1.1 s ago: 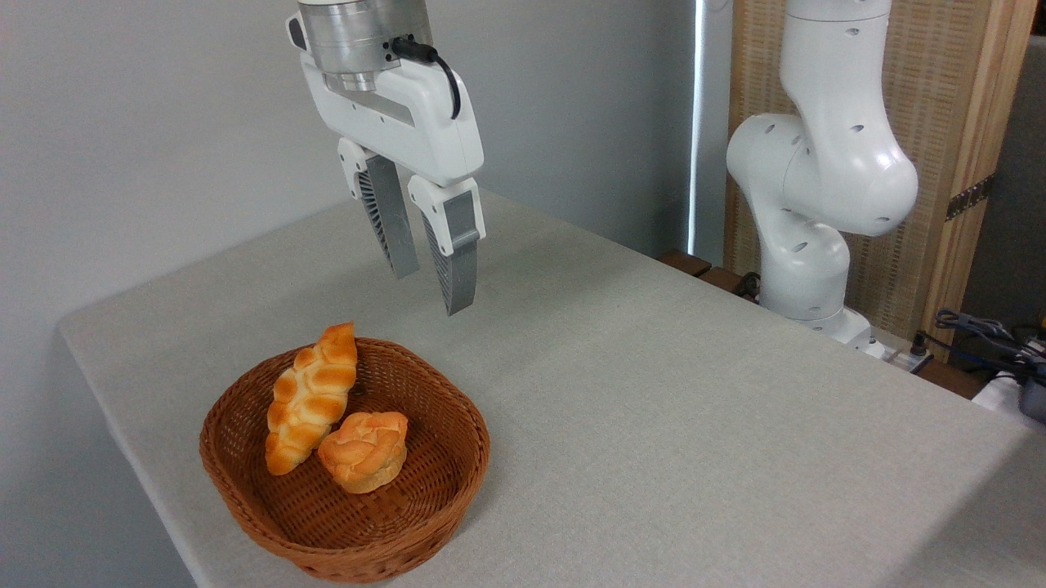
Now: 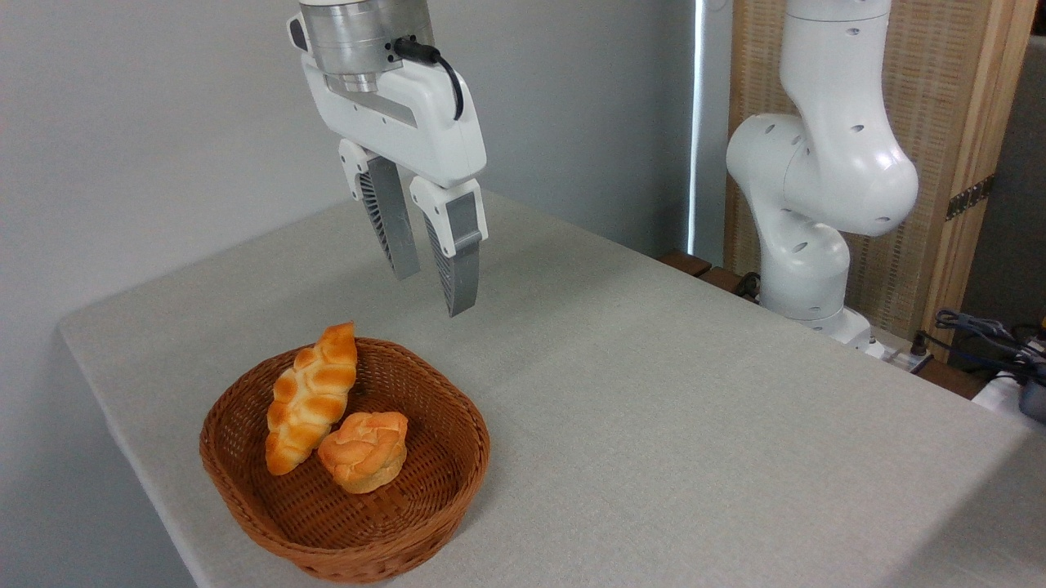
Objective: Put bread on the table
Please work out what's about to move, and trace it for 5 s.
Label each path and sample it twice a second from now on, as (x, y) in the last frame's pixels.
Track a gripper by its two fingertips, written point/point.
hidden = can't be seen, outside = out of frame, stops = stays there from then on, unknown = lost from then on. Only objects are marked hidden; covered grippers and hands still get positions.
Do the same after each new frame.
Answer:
long braided bread: (311, 399) (311, 399) (311, 399) (311, 399) (311, 399) (311, 399) (310, 399) (308, 400) (306, 400) (368, 369) (431, 337)
robot gripper: (410, 276)/(461, 312) (412, 284)/(464, 319) (346, 305)/(415, 338) (310, 336)/(383, 365) (290, 359)/(363, 385) (284, 371)/(357, 395) (281, 379)/(348, 400) (290, 382)/(342, 399) (299, 385)/(337, 399) (363, 353)/(395, 368) (427, 320)/(454, 337)

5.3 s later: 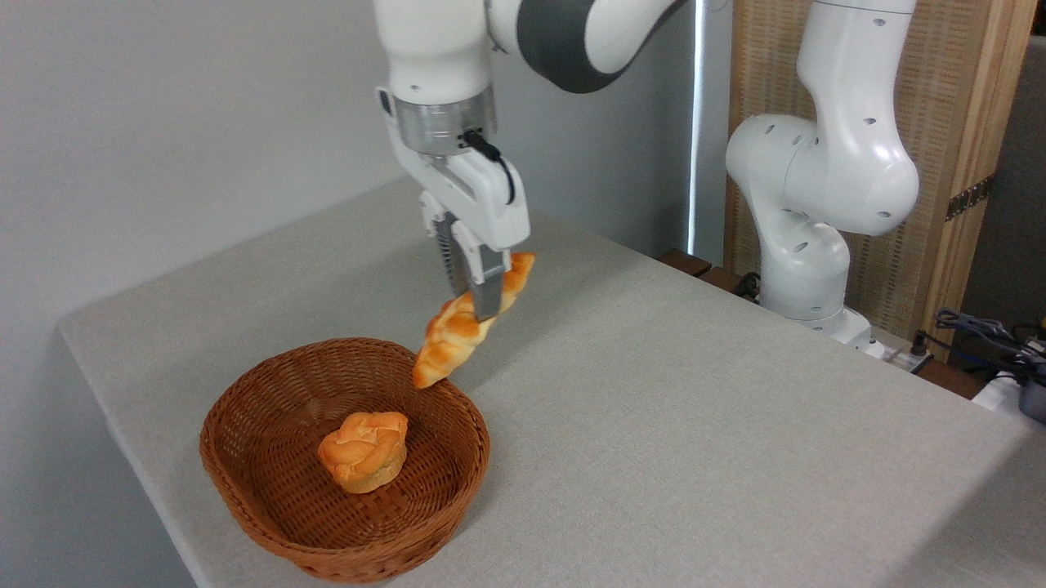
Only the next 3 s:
long braided bread: (469, 319) (491, 331) (513, 344) (534, 356) stops
robot gripper: (466, 301)/(489, 319) (473, 296)/(498, 319) (481, 291)/(507, 319) (489, 286)/(517, 319) (437, 284)/(472, 318) (385, 282)/(427, 317) (343, 281)/(391, 317)

